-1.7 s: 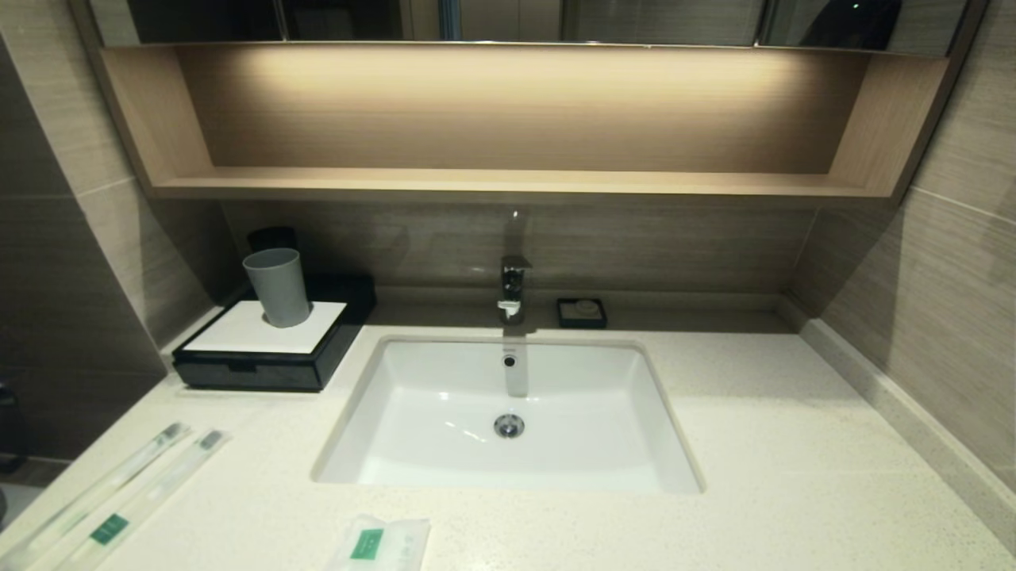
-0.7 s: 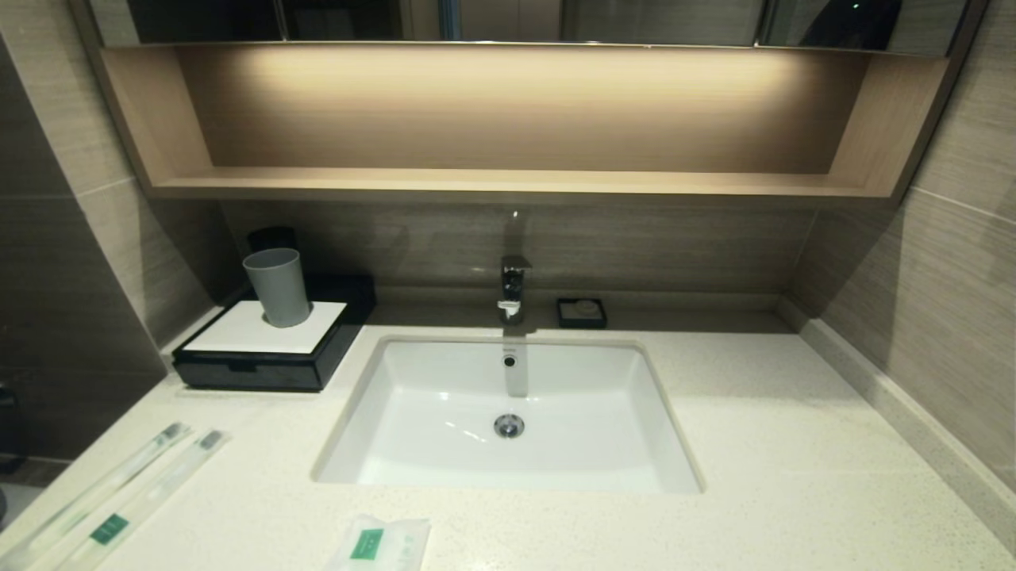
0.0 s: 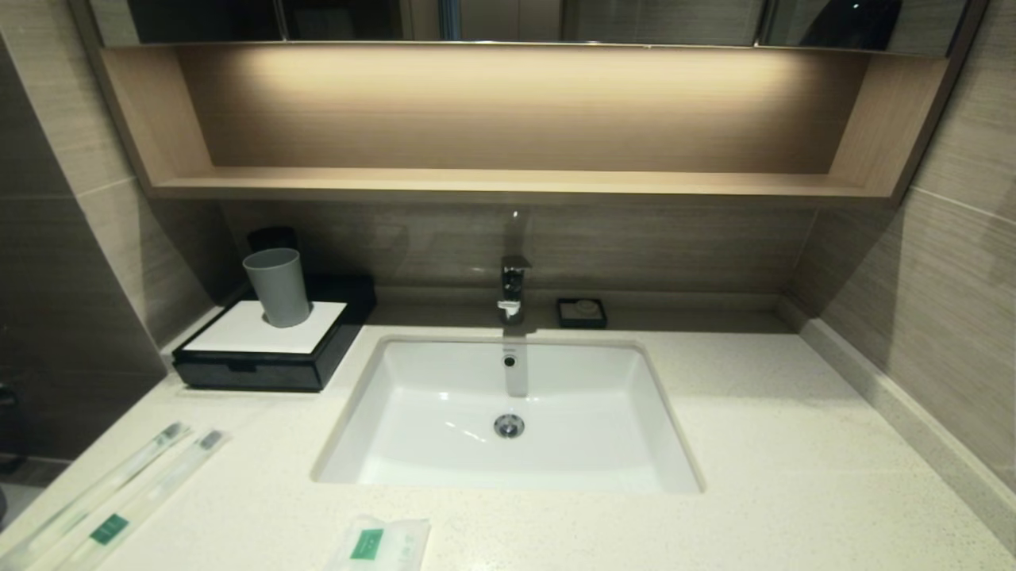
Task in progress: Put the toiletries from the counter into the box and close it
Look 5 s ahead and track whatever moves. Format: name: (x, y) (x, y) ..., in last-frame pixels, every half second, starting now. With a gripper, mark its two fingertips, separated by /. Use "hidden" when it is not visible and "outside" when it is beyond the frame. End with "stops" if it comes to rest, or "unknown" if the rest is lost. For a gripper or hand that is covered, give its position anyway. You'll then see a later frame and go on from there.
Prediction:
robot's left gripper: outside outside outside outside outside (35, 339)/(38, 339) (92, 328)/(95, 328) (138, 295)/(141, 295) (184, 291)/(187, 291) (202, 300)/(204, 300) (222, 317)/(224, 317)

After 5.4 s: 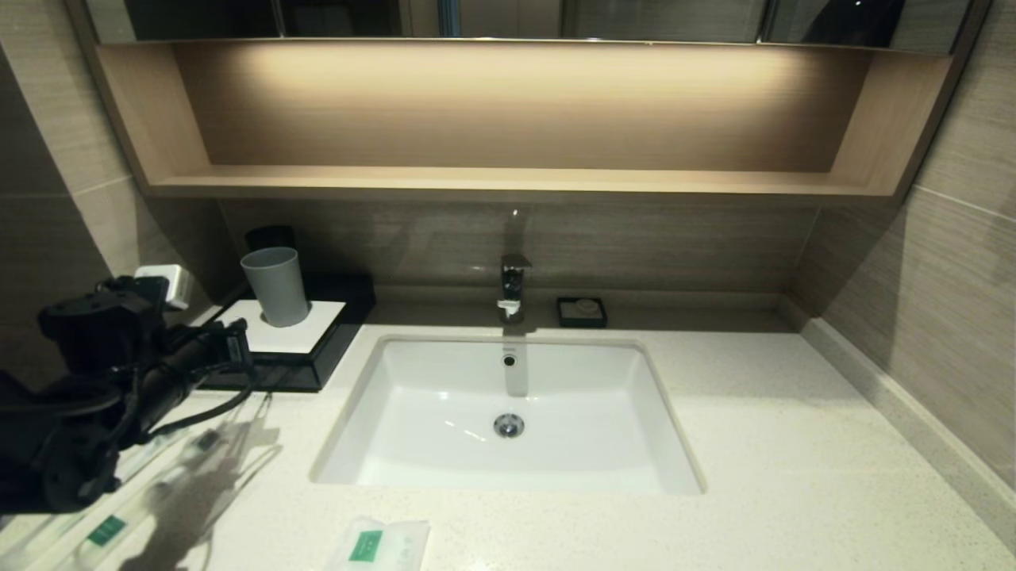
robot's left gripper: (221, 327)/(242, 326) (209, 331)/(266, 328) (196, 336)/(268, 332) (200, 329)/(275, 325) (212, 324)/(285, 320) (221, 320)/(292, 316) (227, 320)/(296, 315) (232, 316)/(300, 311) (236, 314)/(303, 309) stops

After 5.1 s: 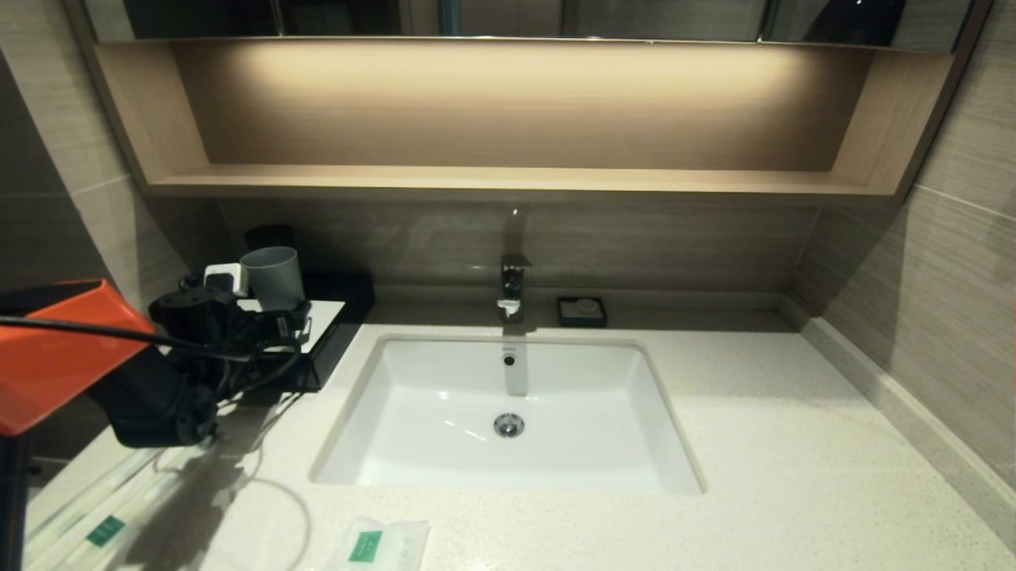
robot's left gripper: (238, 310)/(304, 305) (239, 310)/(304, 305) (241, 309)/(306, 304) (244, 310)/(308, 305) (245, 309)/(309, 304) (246, 306)/(309, 301) (247, 307)/(310, 302) (247, 306)/(310, 300) (258, 303)/(297, 300) stops

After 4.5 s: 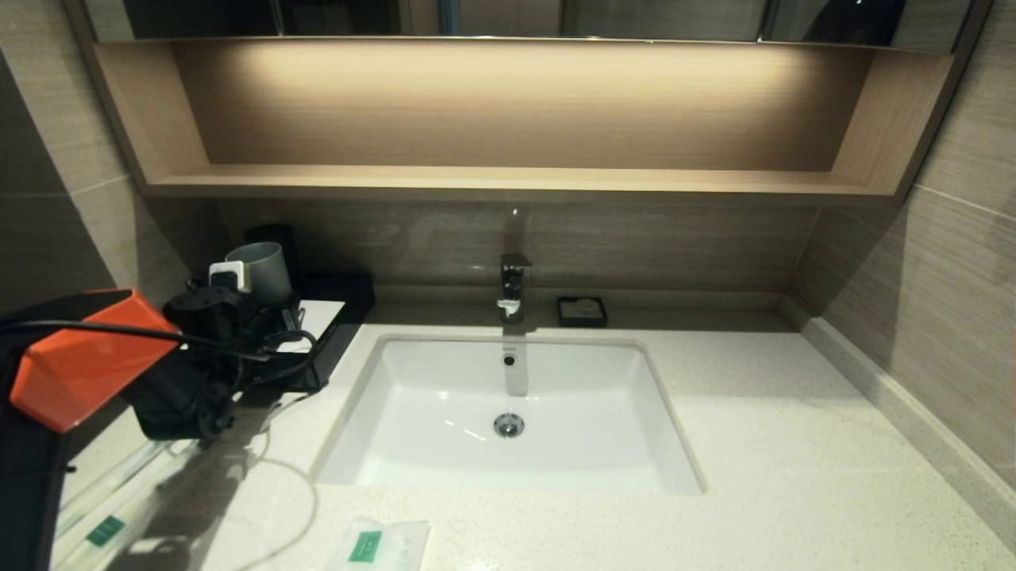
grey cup: (264, 281) (264, 278) (268, 275) (274, 271) (280, 267) (284, 265) (288, 265) (292, 264) (296, 262) stops
robot's left gripper: (256, 300)/(294, 295) (256, 296)/(294, 292) (258, 294)/(297, 289) (266, 290)/(304, 286) (272, 284)/(310, 280) (278, 282)/(315, 278) (282, 282)/(318, 279) (286, 280)/(321, 277) (291, 279)/(326, 276) stops

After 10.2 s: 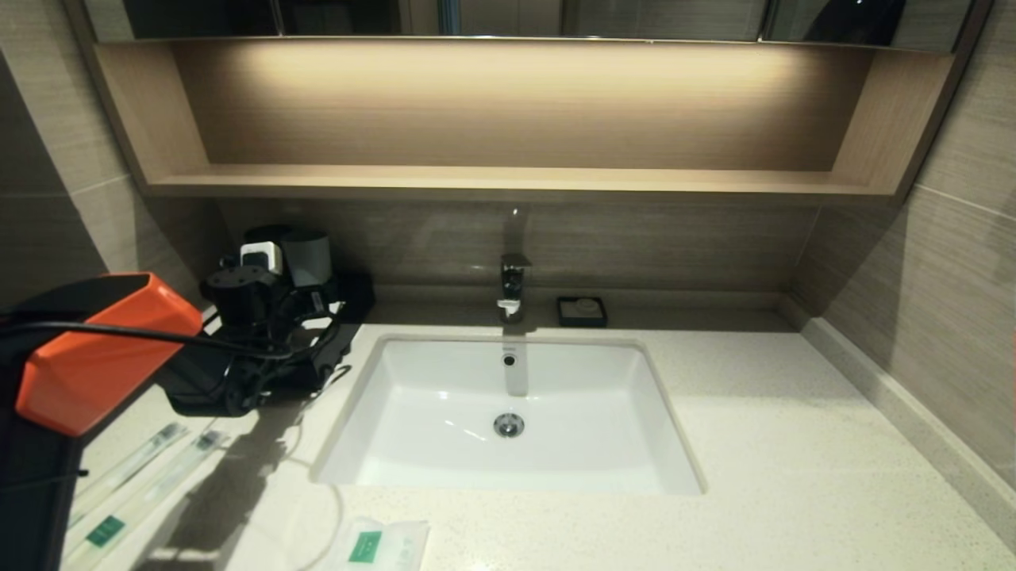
robot's left gripper: (272, 285)/(334, 278) (283, 283)/(316, 279) (306, 286)/(308, 286) (309, 287)/(311, 286) (307, 282)/(309, 282) (304, 274)/(305, 274) stops

